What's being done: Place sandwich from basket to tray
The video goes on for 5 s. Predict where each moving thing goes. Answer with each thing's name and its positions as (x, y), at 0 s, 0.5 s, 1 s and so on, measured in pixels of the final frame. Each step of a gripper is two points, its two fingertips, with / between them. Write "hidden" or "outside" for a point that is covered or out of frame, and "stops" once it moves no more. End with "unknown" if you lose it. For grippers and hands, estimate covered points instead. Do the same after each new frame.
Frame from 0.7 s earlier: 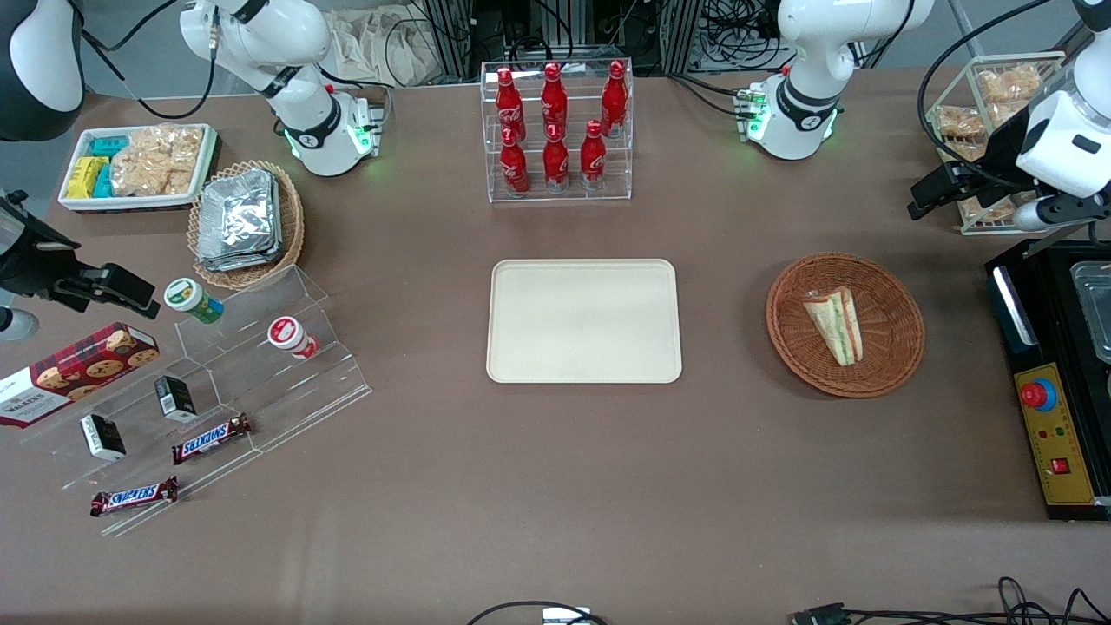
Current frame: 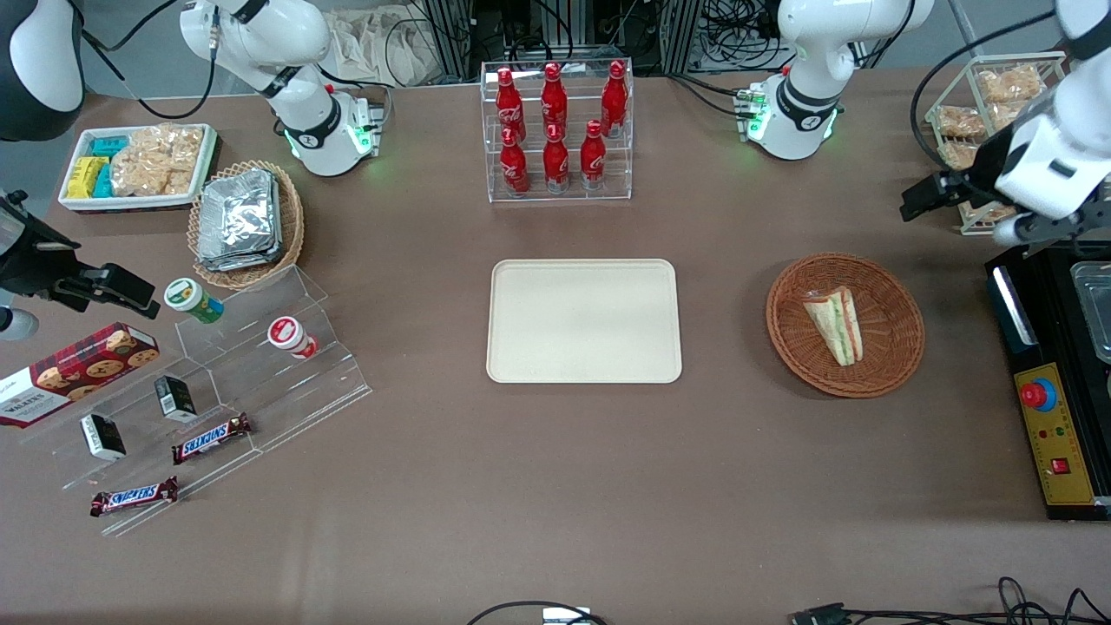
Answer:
wrapped triangular sandwich: (837, 323) (837, 323) (837, 323) (837, 322) (864, 297) (906, 243) (814, 238) (691, 254) hidden hidden hidden
gripper: (907, 215)/(970, 202) (860, 277)/(911, 261) (825, 322)/(868, 307) (820, 326)/(854, 315) (848, 302)/(859, 298) (929, 229)/(939, 225) (796, 225)/(806, 224) (679, 235)/(690, 234) (655, 283)/(664, 283) (659, 315)/(666, 315) (650, 320)/(658, 320)

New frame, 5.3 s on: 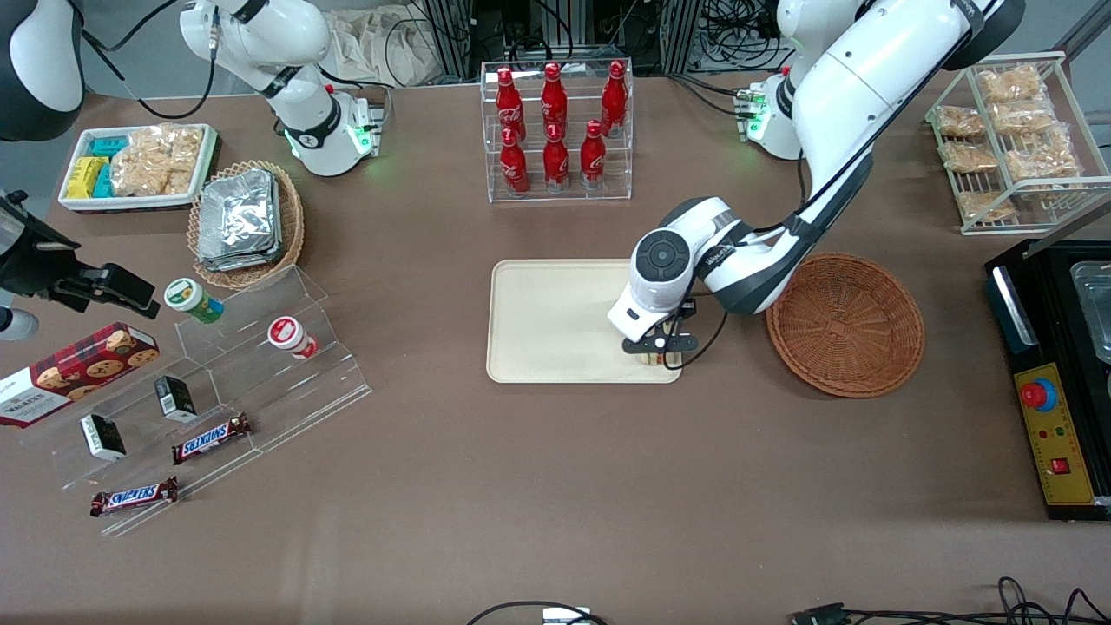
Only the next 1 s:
gripper: (643, 321)/(665, 320) (647, 319)/(696, 312) (795, 281)/(856, 272)

